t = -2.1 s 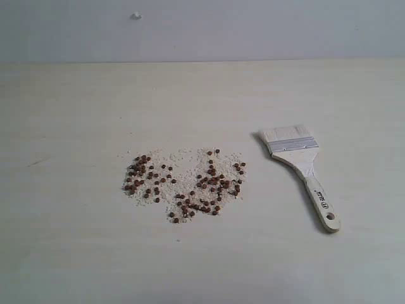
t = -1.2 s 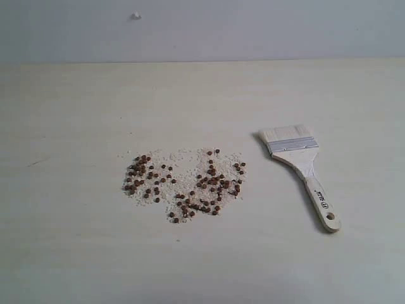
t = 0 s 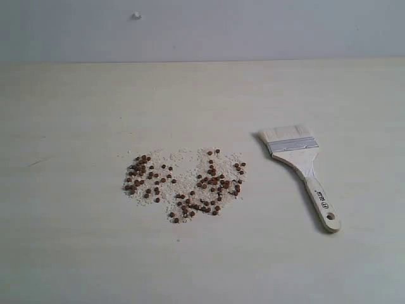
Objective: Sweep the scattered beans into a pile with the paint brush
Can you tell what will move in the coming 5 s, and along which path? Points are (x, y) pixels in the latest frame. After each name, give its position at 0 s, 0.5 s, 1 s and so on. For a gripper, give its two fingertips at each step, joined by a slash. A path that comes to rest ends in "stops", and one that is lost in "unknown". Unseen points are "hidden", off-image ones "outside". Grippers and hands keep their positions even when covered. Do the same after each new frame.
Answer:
robot's right gripper: outside outside (372, 131)/(372, 131) (295, 170)/(315, 165) (284, 186)/(318, 178) (283, 184)/(317, 177) (302, 184)/(330, 180) (301, 181)/(328, 176) (296, 180)/(322, 176) (295, 182)/(321, 177) (299, 176)/(317, 172)

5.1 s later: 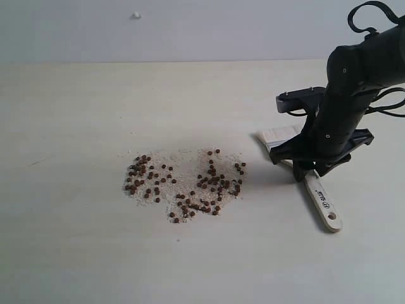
wooden paint brush: (302, 167) (303, 167) (299, 147) (279, 128) (256, 111) (244, 103) (242, 102) (242, 102) (242, 102) (242, 102) (217, 87)
robot's left gripper: outside outside outside outside outside outside (81, 29)/(105, 92) (185, 56)/(187, 116) (220, 70)/(216, 121) (228, 69)/(226, 115) (223, 89)/(223, 100)
robot's right gripper: (297, 177)/(319, 172) (298, 180)/(319, 176) (298, 169)/(316, 166) (301, 116)/(319, 111) (259, 111)/(275, 109) (242, 109)/(255, 108) (242, 109)/(255, 108) (241, 109)/(255, 108) (241, 109)/(255, 108) (241, 109)/(255, 108) (238, 103)/(254, 102)

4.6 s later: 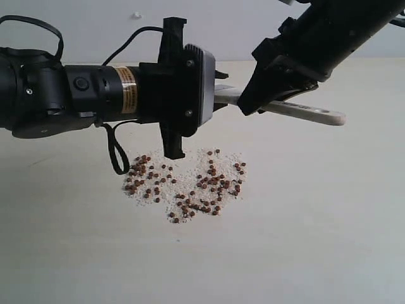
wooden paint brush: (242, 101) (207, 82) (170, 59) (135, 33) (134, 31) (145, 37) (155, 38) (165, 38) (170, 36) (172, 34) (172, 32)
robot's left gripper: (227, 77)/(226, 106) (214, 94)/(214, 105) (156, 66)/(159, 76) (134, 43)/(139, 52) (149, 51)/(151, 58) (156, 57)/(158, 62) (167, 58)/(169, 63) (180, 59)/(181, 64) (184, 57)/(186, 62) (185, 55)/(186, 60) (186, 51)/(188, 56)
robot's right gripper: (241, 108)/(255, 107) (229, 84)/(259, 82) outside (218, 21)/outside (176, 38)/(195, 13) (164, 19)/outside (162, 22)/outside (159, 19)/outside (157, 16)/outside (158, 13)/outside outside

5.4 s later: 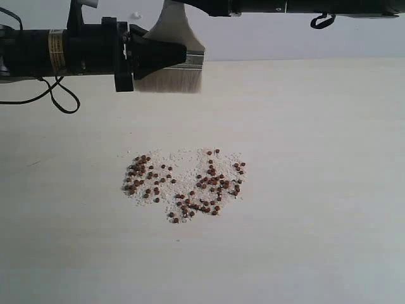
wooden paint brush: (173, 32) (218, 35) (241, 35) (265, 35) (295, 38) (337, 47) (341, 46) (354, 25) hidden hidden hidden
robot's left gripper: (186, 47)/(188, 53) (180, 28)/(191, 47) (161, 32)/(161, 32) (38, 9)/(39, 9) outside outside outside stops
robot's right gripper: outside outside outside outside outside outside outside outside outside (332, 27)/(342, 23) (299, 17)/(308, 13)

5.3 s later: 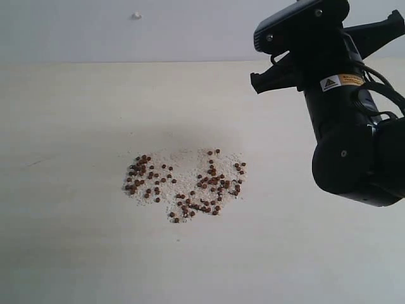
wooden paint brush: hidden hidden (327, 92) (300, 107) (266, 121) (244, 128) (249, 127) (225, 127) (246, 116) (237, 131) (212, 126)
brown beans and white grains: (184, 184) (184, 184) (184, 184) (184, 184) (184, 184) (184, 184) (183, 184) (177, 184) (176, 184) stops
robot's right gripper: (302, 18)/(311, 13) (308, 21)/(317, 16) (333, 46)/(342, 43) (290, 95)/(299, 93) (246, 109)/(253, 106) (224, 100)/(231, 97) (241, 109)/(248, 106) (203, 108)/(209, 105) (215, 68)/(222, 66) (221, 120)/(228, 117) (196, 97)/(203, 96)

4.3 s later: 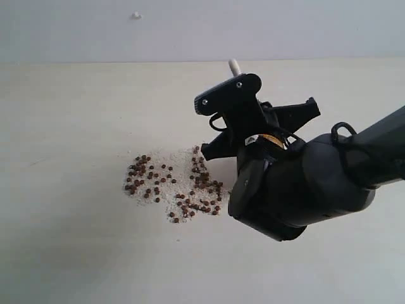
wooden paint brush: (257, 130) (215, 131) (209, 119) (202, 107) (192, 100) (178, 101) (164, 101) (148, 105) (131, 115) (119, 122) (118, 131)
robot's right gripper: (251, 106)/(257, 103) (203, 112)/(210, 110) (220, 71)/(228, 68) (183, 61)/(188, 56) (176, 97)/(180, 91) (143, 138)/(146, 131) (144, 98)/(147, 91) (123, 107)/(123, 98) (109, 126)/(107, 118) (102, 124)/(100, 115) (96, 119)/(94, 111)

